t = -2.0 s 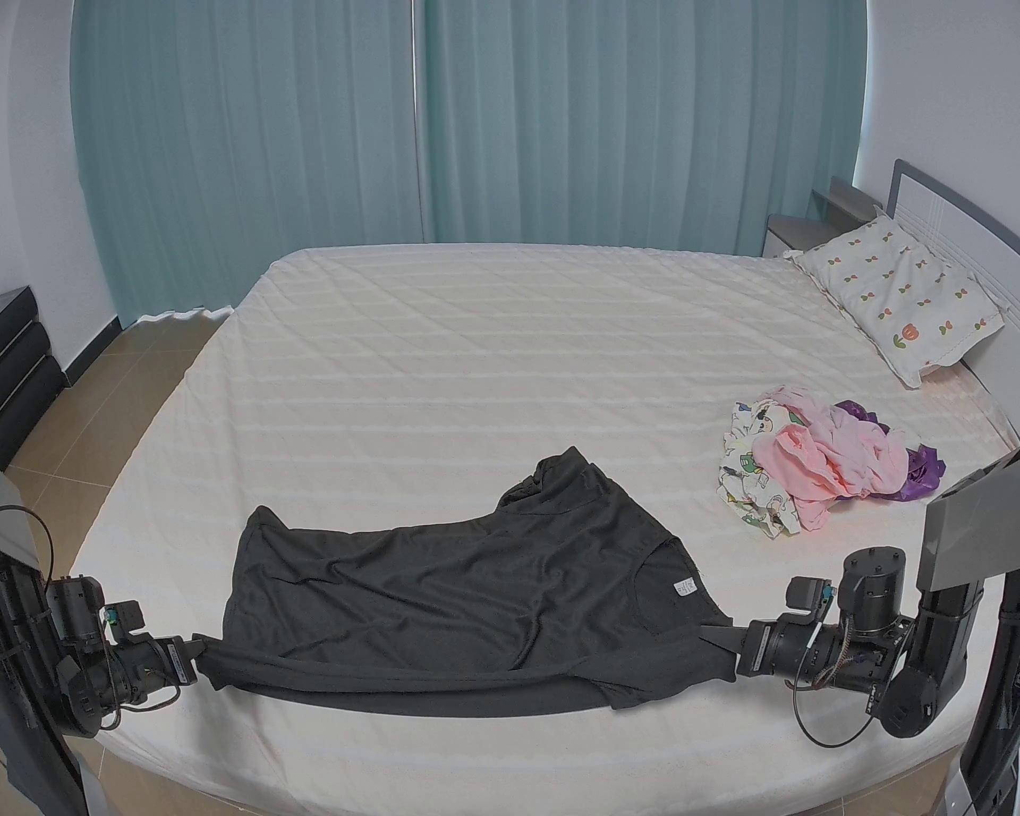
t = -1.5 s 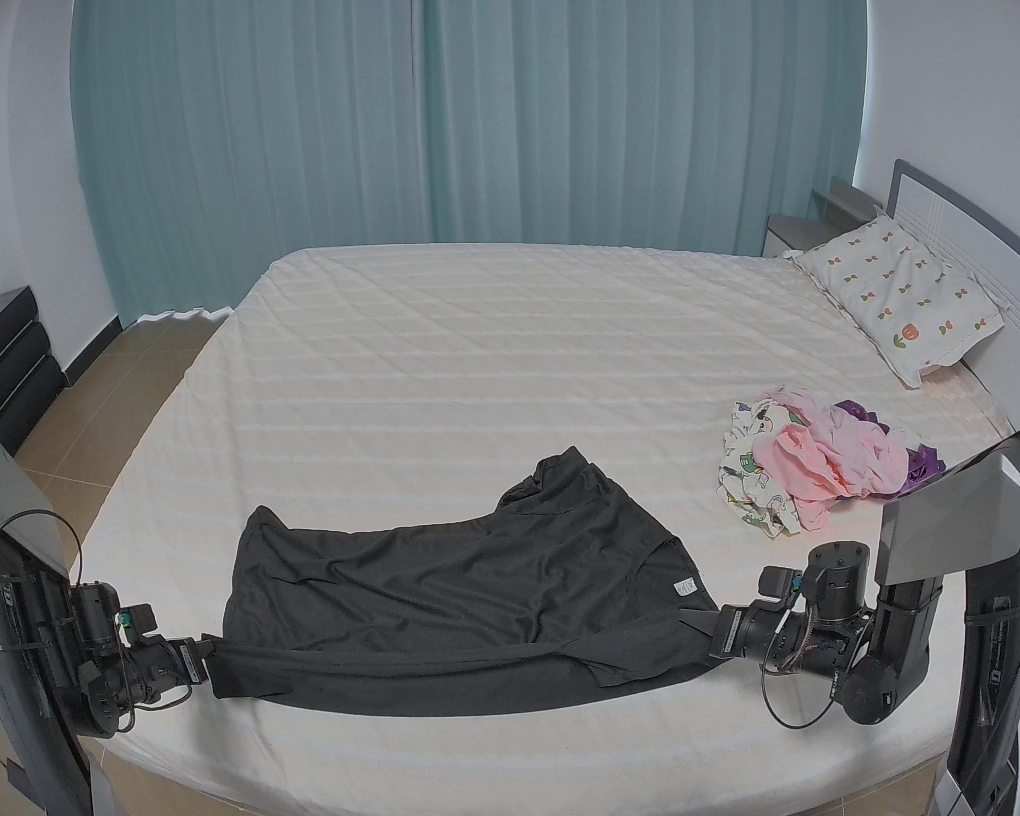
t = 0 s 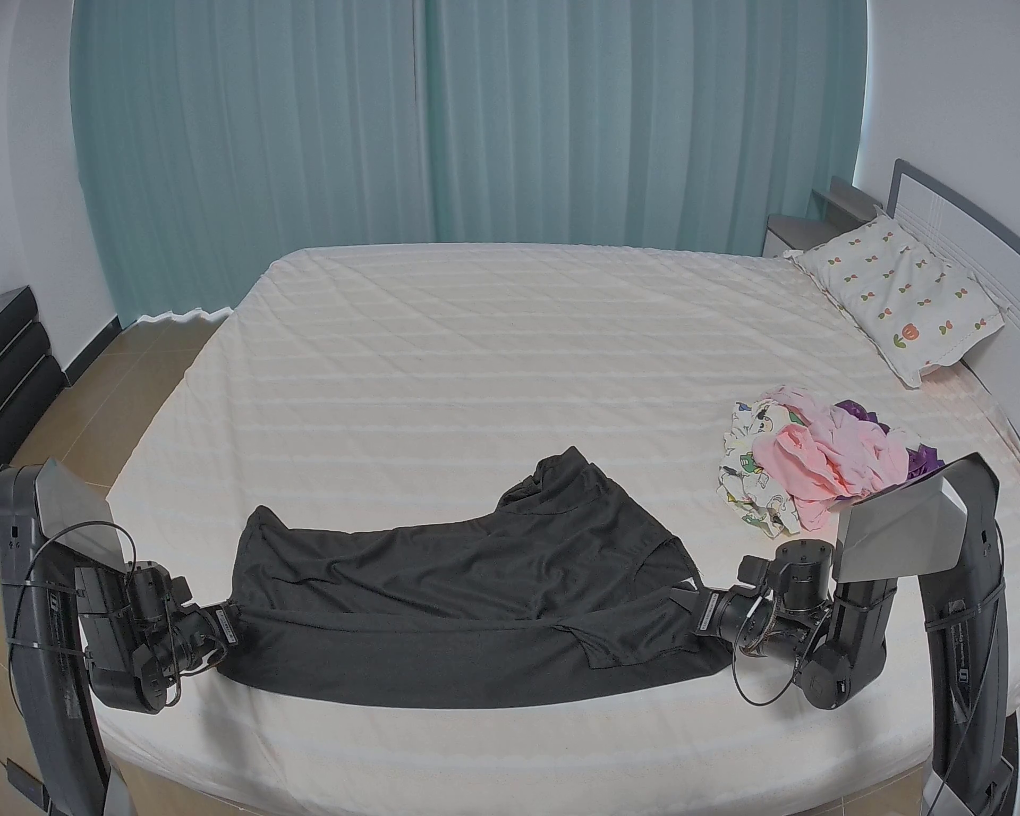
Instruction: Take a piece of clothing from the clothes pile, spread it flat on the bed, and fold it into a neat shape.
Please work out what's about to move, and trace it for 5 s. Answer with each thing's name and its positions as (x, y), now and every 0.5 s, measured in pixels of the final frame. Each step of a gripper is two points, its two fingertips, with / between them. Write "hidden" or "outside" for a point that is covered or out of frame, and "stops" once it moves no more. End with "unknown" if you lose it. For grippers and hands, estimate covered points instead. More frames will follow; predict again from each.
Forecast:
black T-shirt: (491, 601) (491, 601) (491, 601) (491, 608) (490, 626) (489, 632) (492, 619) (495, 606) (496, 597) (515, 596) (529, 614)
robot's left gripper: (232, 608)/(235, 608) (237, 615)/(242, 613) (211, 617)/(258, 598) (178, 592)/(216, 557) (178, 595)/(215, 558) (177, 606)/(213, 568) (181, 617)/(217, 579) stops
robot's right gripper: (675, 590)/(678, 590) (664, 593)/(669, 594) (656, 575)/(702, 587) (676, 551)/(718, 573) (677, 556)/(719, 578) (675, 561)/(717, 582) (673, 561)/(716, 583) stops

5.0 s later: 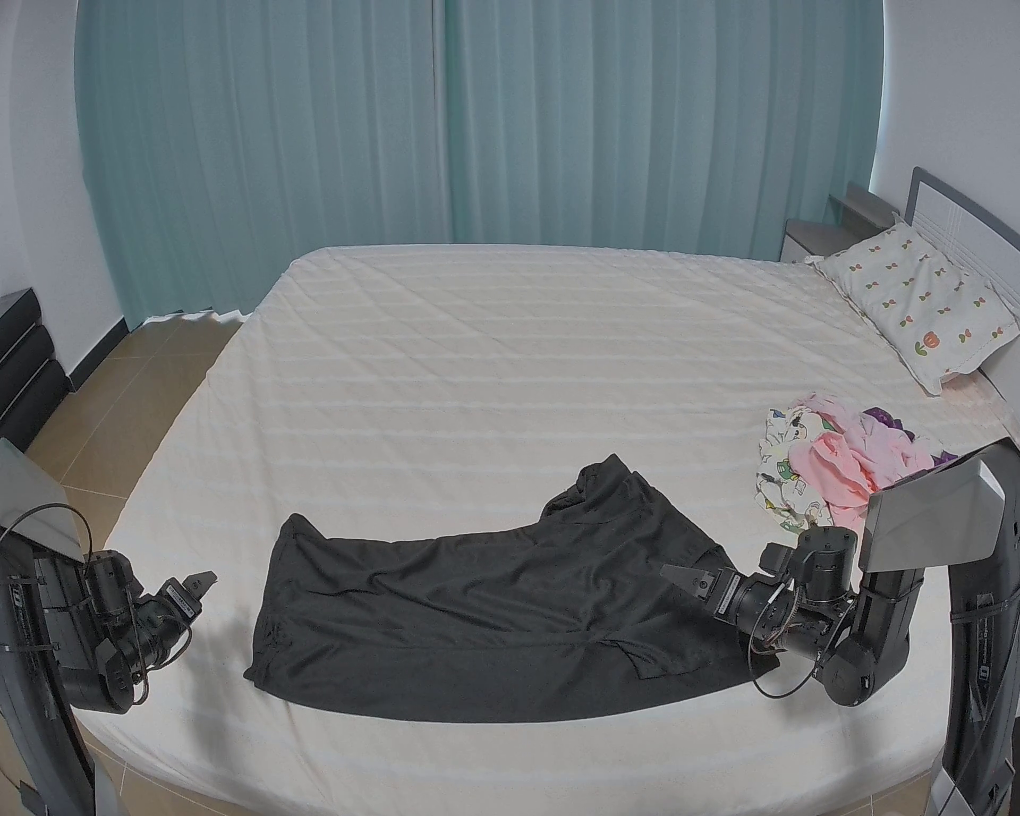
black T-shirt: (529, 614) (526, 627) (522, 634) stops
robot's left gripper: (181, 617)/(215, 577) (183, 618)/(217, 577) (195, 612)/(232, 573) (215, 557)/(255, 522) (263, 535)/(306, 504) (264, 545)/(307, 515) (272, 530)/(274, 528) (264, 523)/(267, 521) (257, 542)/(298, 513) (273, 529)/(317, 509) (269, 539)/(311, 520)
robot's right gripper: (668, 567)/(711, 587) (667, 567)/(710, 587) (667, 566)/(710, 586) (667, 566)/(710, 587) (666, 567)/(709, 588) (661, 573)/(705, 593) (661, 568)/(704, 588) (640, 541)/(688, 566) (626, 522)/(678, 542) (621, 536)/(674, 555) (623, 535)/(675, 554)

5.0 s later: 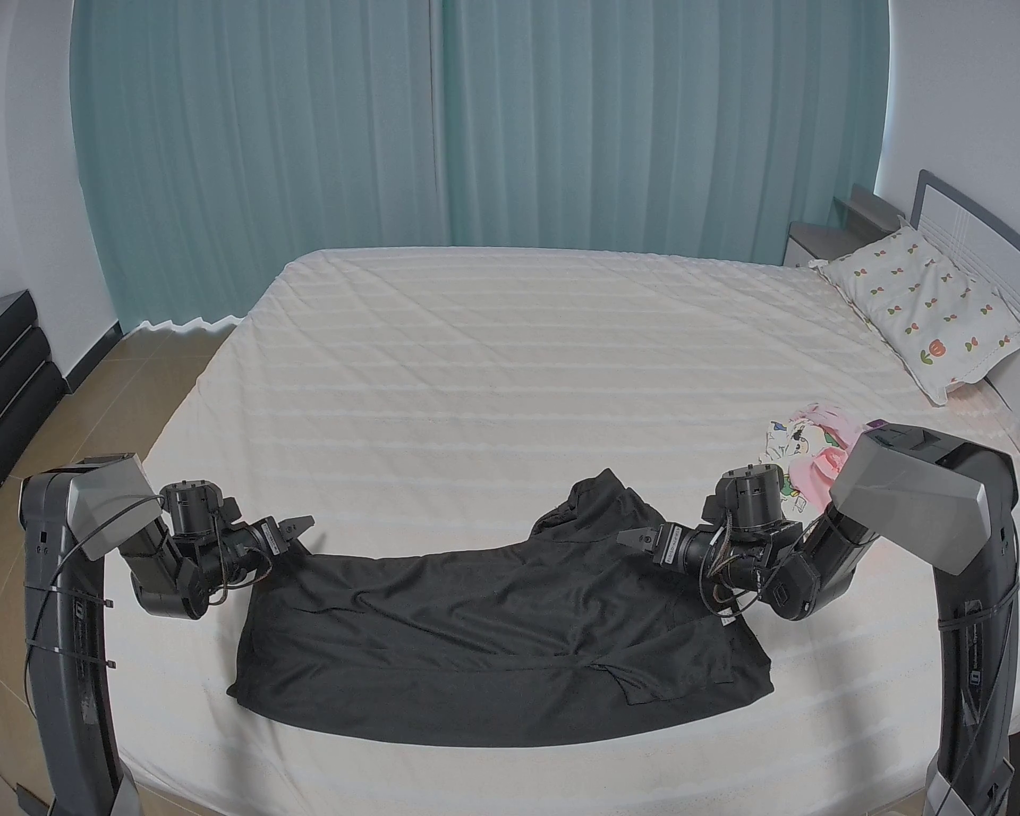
robot's left gripper: (269, 539)/(311, 520) (281, 527)/(289, 523) (274, 529)/(276, 527) (274, 533)/(276, 532) (268, 533)/(271, 532) (253, 510)/(255, 509) (244, 508)/(246, 506) (261, 523)/(293, 497) (276, 522)/(319, 499) (276, 539)/(321, 521) (286, 520)/(288, 519)
robot's right gripper: (623, 535)/(675, 554) (623, 508)/(676, 523) (621, 498)/(673, 513) (616, 488)/(664, 510) (637, 499)/(640, 500) (652, 483)/(656, 485) (678, 476)/(681, 478) (668, 495)/(671, 497) stops

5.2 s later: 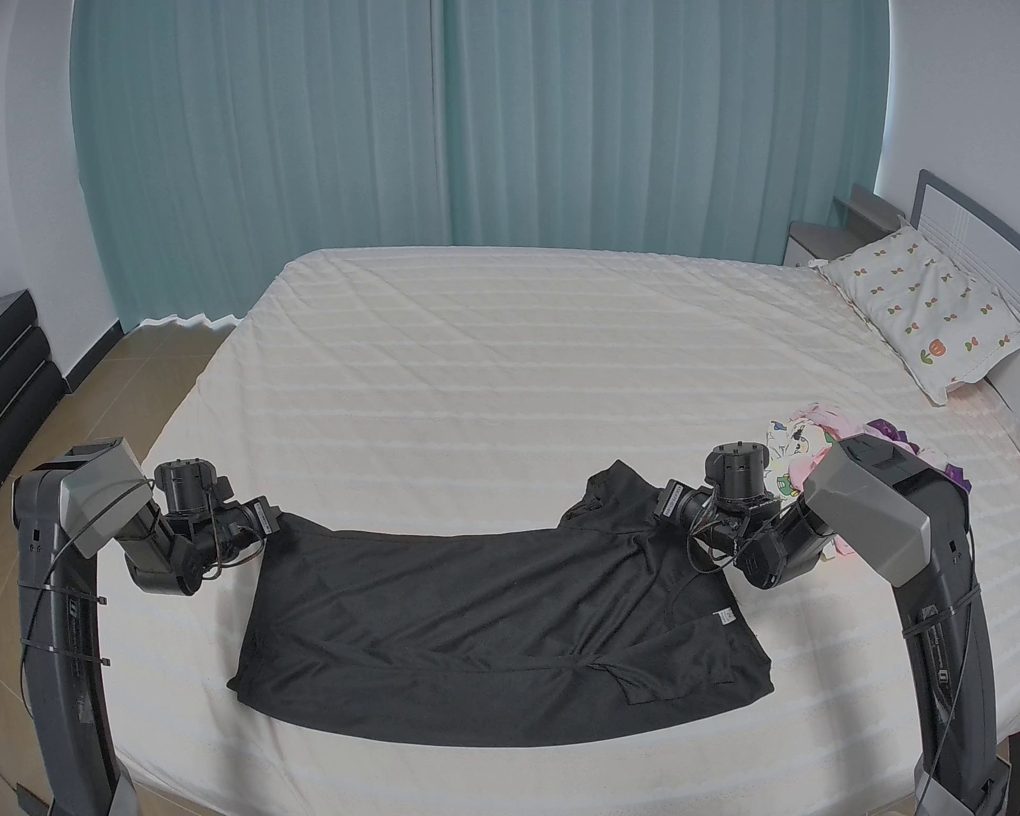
black T-shirt: (518, 625) (513, 617) (508, 609) (505, 604) (505, 596) (504, 598) (503, 597) (499, 604) (498, 614) (504, 633) (507, 642)
robot's left gripper: (277, 512)/(279, 511) (252, 503)/(254, 502) (244, 499)/(246, 498) (235, 488)/(238, 487) (230, 490)/(233, 488) (231, 499)/(234, 498) (223, 494)/(226, 493) (220, 498)/(222, 497) (217, 518)/(220, 517) (215, 562)/(218, 561) (220, 593)/(227, 591)
robot's right gripper: (664, 496)/(667, 497) (673, 478)/(677, 480) (682, 460)/(685, 462) (673, 457)/(677, 458) (679, 454)/(682, 455) (685, 471)/(688, 472) (686, 460)/(690, 461) (686, 461)/(689, 462) (709, 504)/(712, 505) (710, 562)/(713, 562) (704, 581)/(709, 581)

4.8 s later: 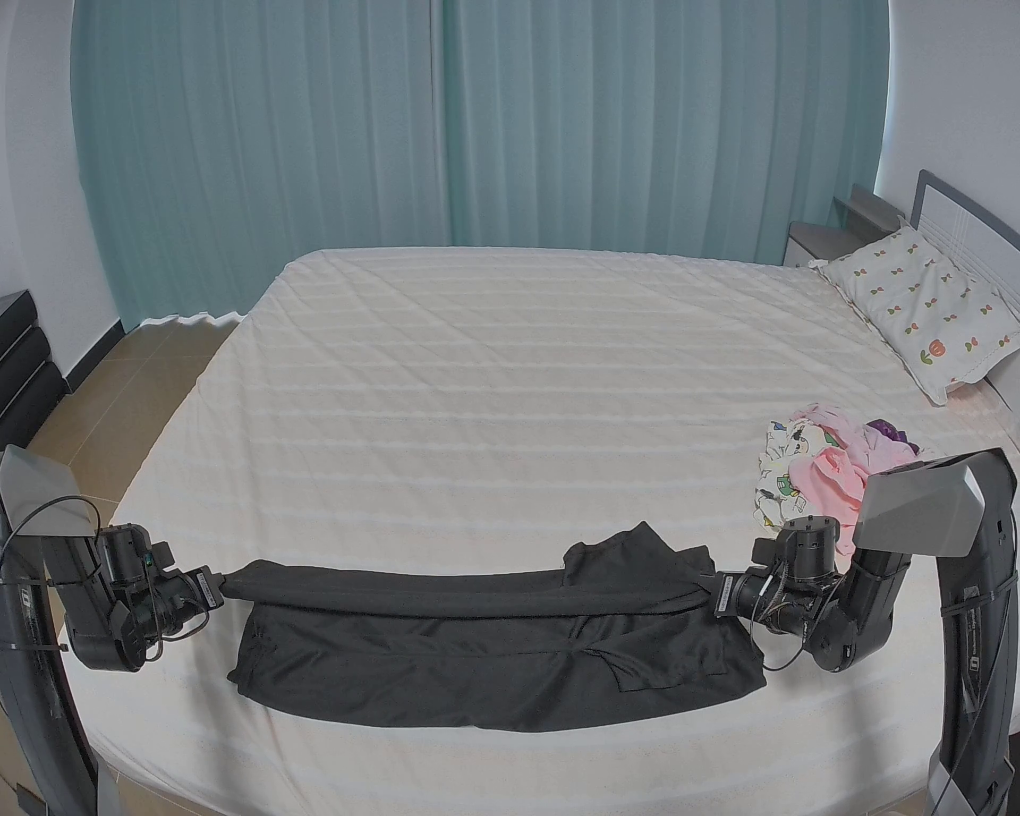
robot's left gripper: (218, 577)/(221, 577) (202, 604)/(249, 589) (196, 604)/(225, 561) (222, 605)/(247, 554) (230, 630)/(257, 582) (231, 634)/(258, 586) (231, 636)/(258, 587) (232, 636)/(259, 588) (231, 633)/(258, 584) (237, 587)/(265, 532) (260, 594)/(290, 534)
robot's right gripper: (706, 575)/(709, 576) (679, 581)/(728, 584) (690, 540)/(739, 556) (640, 543)/(689, 567) (641, 542)/(688, 563) (643, 539)/(690, 561) (669, 571)/(674, 573) (688, 579)/(691, 580) (673, 589)/(719, 605) (682, 592)/(730, 614) (687, 601)/(732, 628)

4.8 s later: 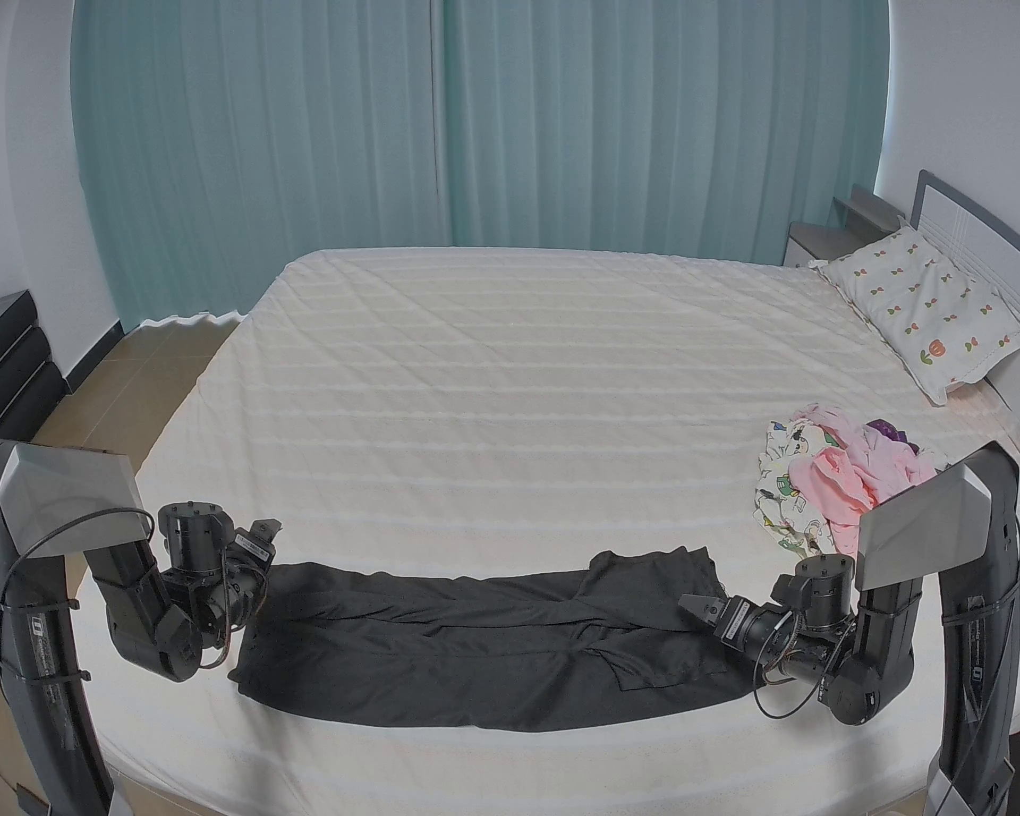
robot's left gripper: (253, 586)/(279, 526) (264, 608)/(303, 551) (266, 627)/(302, 573) (267, 622)/(302, 568) (274, 600)/(276, 597) (257, 564)/(259, 560) stops
robot's right gripper: (685, 597)/(730, 623) (682, 610)/(729, 635) (682, 611)/(730, 635) (682, 612)/(729, 637) (682, 612)/(730, 636) (700, 586)/(746, 614) (685, 581)/(732, 613) (655, 604)/(705, 642) (639, 594)/(687, 640) (640, 580)/(687, 625) (665, 599)/(671, 605)

